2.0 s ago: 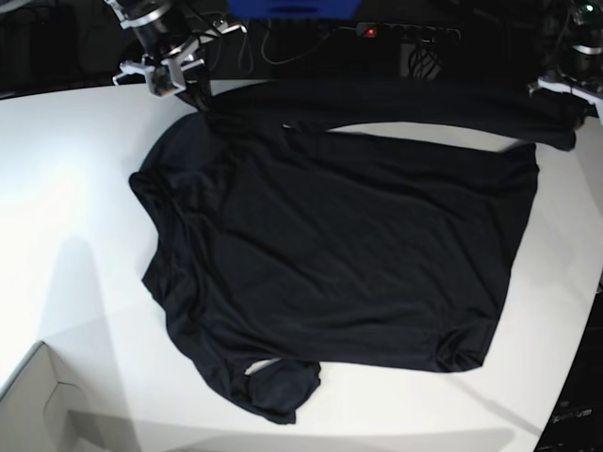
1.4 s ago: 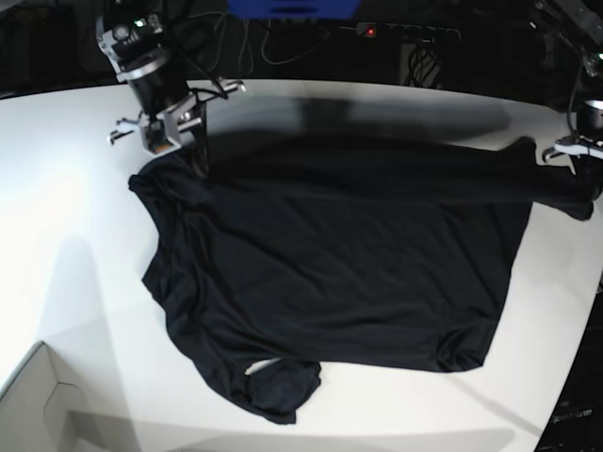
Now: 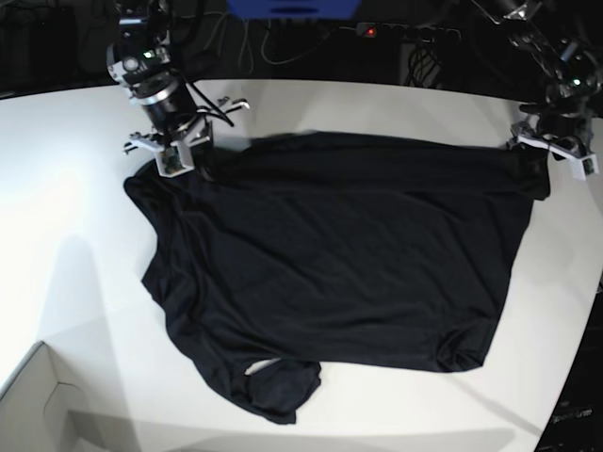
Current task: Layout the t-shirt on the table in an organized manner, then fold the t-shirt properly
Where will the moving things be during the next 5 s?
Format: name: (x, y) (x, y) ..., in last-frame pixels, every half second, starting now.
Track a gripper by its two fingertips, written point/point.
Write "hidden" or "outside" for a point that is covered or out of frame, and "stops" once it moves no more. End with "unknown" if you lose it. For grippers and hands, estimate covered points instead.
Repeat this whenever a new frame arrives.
robot's left gripper: (551, 158)/(524, 167) (535, 161)/(509, 170) (515, 172)/(513, 172) (530, 180)/(528, 181) (531, 179)/(529, 180) (531, 181)/(529, 181) (531, 180)/(529, 181) (531, 180)/(529, 181) (532, 181)/(530, 181) (538, 175)/(537, 176) (538, 177)/(536, 177)
robot's right gripper: (209, 177)/(208, 178) (213, 172)/(205, 175) (242, 140)/(208, 152) (265, 139)/(232, 152) (264, 195)/(230, 209) (256, 166)/(221, 180) (256, 170)/(226, 182) (242, 173)/(239, 174) (219, 158)/(218, 159) (225, 149)/(221, 151) (264, 155)/(231, 170)

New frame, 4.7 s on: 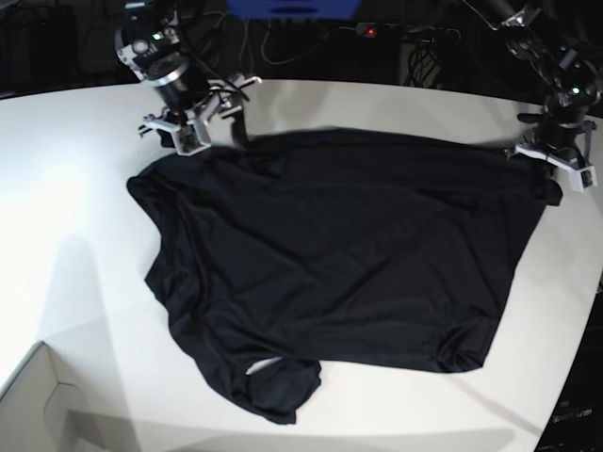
black long-sleeved t-shirt: (333, 252) (333, 252) (332, 252) (331, 245) (332, 228) (335, 221) (336, 226) (336, 234) (336, 240) stops
robot's left gripper: (538, 175)/(537, 176) (538, 177)/(536, 177) (538, 178)/(536, 178) (540, 177)/(538, 177) (542, 159)/(540, 160) (562, 145)/(560, 146) (559, 186)/(558, 187) (548, 230)/(546, 231) (546, 230)/(544, 231) (530, 235)/(529, 235) (524, 215)/(522, 216)
robot's right gripper: (242, 149)/(212, 160) (262, 154)/(235, 166) (234, 158)/(233, 159) (214, 133)/(212, 133) (216, 88)/(214, 88) (214, 86)/(213, 86) (235, 146)/(234, 147) (234, 173)/(233, 174) (235, 191)/(234, 191) (237, 203)/(236, 203) (237, 202)/(229, 205)

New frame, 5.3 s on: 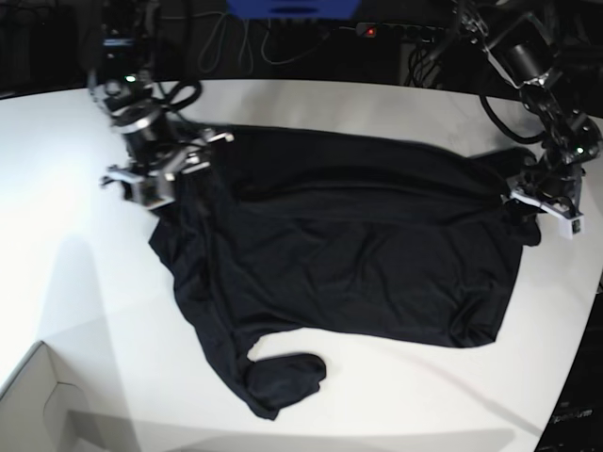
black long-sleeved t-shirt: (335, 240) (335, 240) (335, 240) (335, 240) (335, 240) (336, 240) (339, 239) (341, 226) (343, 210) (346, 199) (346, 198)
robot's left gripper: (534, 212)/(512, 219) (563, 227)/(539, 235) (548, 179)/(521, 188) (546, 193)/(519, 203) (529, 199)/(524, 201) (532, 197)/(531, 198) (534, 196)/(533, 197) (548, 180)/(546, 181) (549, 145)/(547, 145) (563, 139)/(561, 139) (560, 129)/(553, 132)
robot's right gripper: (194, 213)/(162, 222) (145, 174)/(115, 178) (155, 172)/(125, 176) (166, 162)/(136, 167) (166, 157)/(136, 162) (208, 140)/(174, 149) (197, 140)/(179, 145) (181, 134)/(177, 135) (181, 114)/(177, 115) (182, 98)/(178, 99) (186, 97)/(172, 102)

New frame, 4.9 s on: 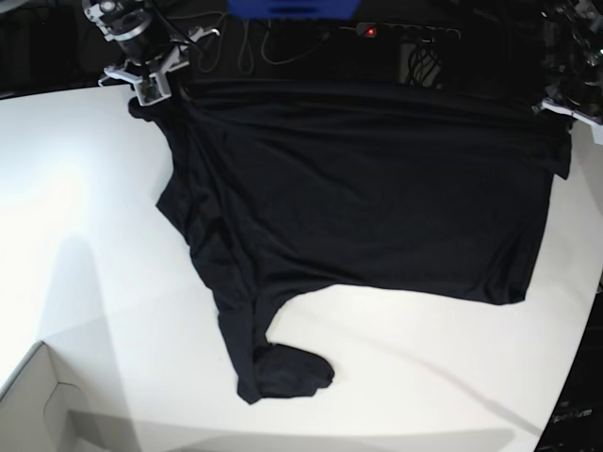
robot's left gripper: (558, 129)/(555, 130) (559, 124)/(544, 130) (571, 145)/(556, 151) (590, 246)/(573, 253) (518, 301)/(502, 304) (513, 300)/(497, 304) (537, 280)/(521, 285) (533, 276)/(518, 281) (523, 273)/(521, 273) (516, 278)/(515, 278) (523, 285)/(522, 285)
robot's right gripper: (186, 96)/(173, 101) (191, 98)/(164, 108) (189, 124)/(158, 135) (191, 164)/(159, 175) (190, 161)/(159, 171) (192, 168)/(161, 178) (192, 180)/(161, 190) (192, 178)/(161, 188) (191, 178)/(160, 188) (189, 220)/(153, 230) (231, 276)/(195, 287)

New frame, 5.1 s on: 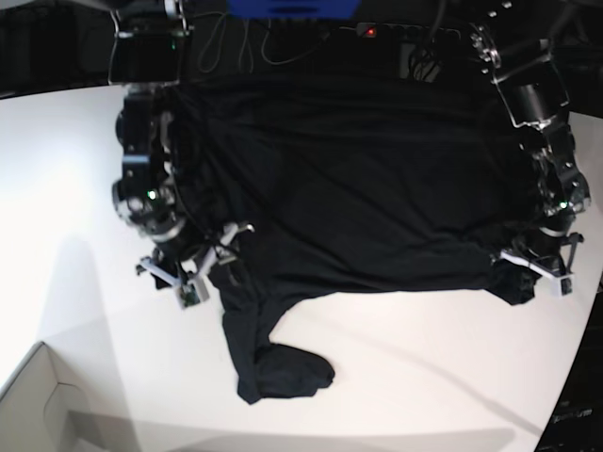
black long-sleeved t-shirt: (346, 196) (346, 196) (346, 198) (338, 200) (329, 199) (326, 185) (326, 176) (326, 167) (324, 164) stops
robot's left gripper: (522, 286)/(521, 286) (521, 284)/(519, 285) (523, 292)/(522, 292) (523, 308)/(521, 308) (520, 298)/(519, 298) (519, 264)/(518, 265) (556, 238)/(555, 238) (550, 213)/(549, 214) (545, 198)/(544, 198) (539, 178)/(538, 179) (536, 166)/(528, 170)
robot's right gripper: (234, 280)/(199, 291) (229, 287)/(198, 294) (195, 292)/(194, 293) (144, 308)/(144, 308) (134, 289)/(133, 289) (162, 243)/(161, 243) (157, 213)/(156, 213) (149, 185)/(148, 185) (135, 159)/(134, 159) (139, 150)/(139, 150) (158, 136)/(157, 137)

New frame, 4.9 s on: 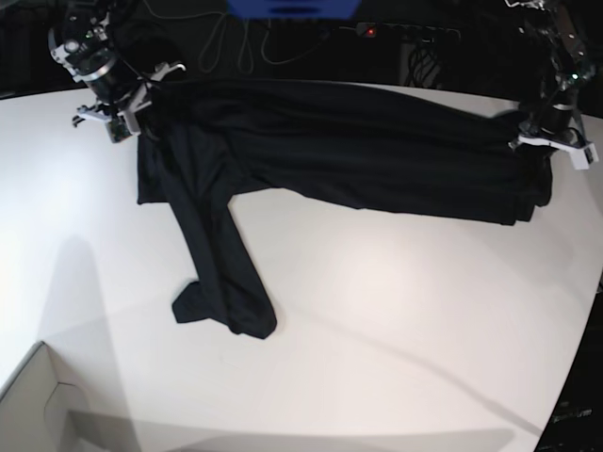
black long-sleeved t-shirt: (322, 161) (322, 161) (322, 161) (322, 161) (322, 161) (325, 159) (330, 156) (333, 154) (335, 154) stops
robot's left gripper: (534, 167)/(531, 169) (539, 166)/(526, 173) (539, 167)/(525, 175) (537, 174)/(523, 182) (538, 178)/(524, 185) (537, 178)/(523, 186) (537, 179)/(523, 186) (538, 179)/(524, 186) (547, 194)/(532, 201) (494, 230)/(463, 234) (382, 242)/(348, 237)
robot's right gripper: (154, 137)/(154, 137) (142, 147)/(118, 158) (163, 217)/(132, 228) (224, 276)/(198, 287) (230, 276)/(205, 283) (202, 297)/(200, 298) (299, 256)/(297, 258) (379, 170)/(377, 172) (377, 132)/(353, 160) (283, 140)/(255, 160) (235, 129)/(207, 145)

